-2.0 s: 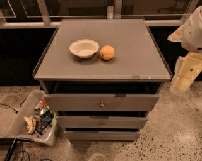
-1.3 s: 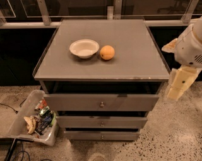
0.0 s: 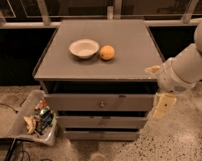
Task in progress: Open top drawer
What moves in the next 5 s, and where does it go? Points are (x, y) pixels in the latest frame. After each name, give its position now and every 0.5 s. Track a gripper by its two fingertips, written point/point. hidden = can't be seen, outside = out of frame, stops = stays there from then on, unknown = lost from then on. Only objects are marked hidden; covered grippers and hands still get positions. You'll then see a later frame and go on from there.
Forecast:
robot gripper: (145, 70)/(153, 120) (135, 81)/(142, 127) (130, 87)/(135, 130) (128, 89)/(131, 131) (128, 87)/(129, 128) (127, 87)/(128, 125) (127, 89)/(127, 126) (123, 89)/(122, 123) (122, 90)/(121, 119) (122, 92)/(120, 110) (121, 93)/(120, 107)

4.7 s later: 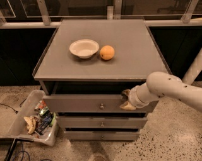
grey drawer: (102, 98) (102, 98) (102, 99) (102, 99) (102, 99) (102, 100) (102, 101) (101, 102) stops
robot gripper: (122, 93)/(120, 107) (121, 94)/(120, 107) (121, 95)/(120, 107) (121, 95)/(121, 107) (121, 95)/(121, 107) (121, 96)/(121, 112) (122, 98)/(121, 114) (122, 101)/(122, 113) (122, 103)/(122, 115) stops

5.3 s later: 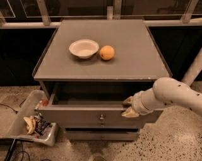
grey drawer: (101, 103) (101, 105) (101, 107) (101, 107) (101, 107) (101, 107) (101, 108) (101, 110) (101, 112) stops
robot gripper: (122, 103)/(122, 115) (124, 105)/(123, 118) (124, 109)/(123, 121) (124, 109)/(123, 122) (124, 110)/(123, 122) (127, 105)/(126, 133) (131, 108)/(128, 136) (132, 114)/(129, 132) (132, 118)/(131, 134) (132, 122)/(131, 135) (132, 122)/(131, 136)

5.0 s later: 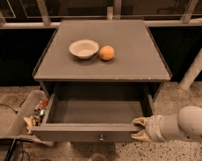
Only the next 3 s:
grey drawer: (101, 113) (101, 114) (101, 115) (101, 117) stops
robot gripper: (132, 122)/(131, 136) (132, 122)/(132, 141) (133, 124)/(132, 144) (135, 128)/(134, 145) (136, 130)/(134, 146) stops

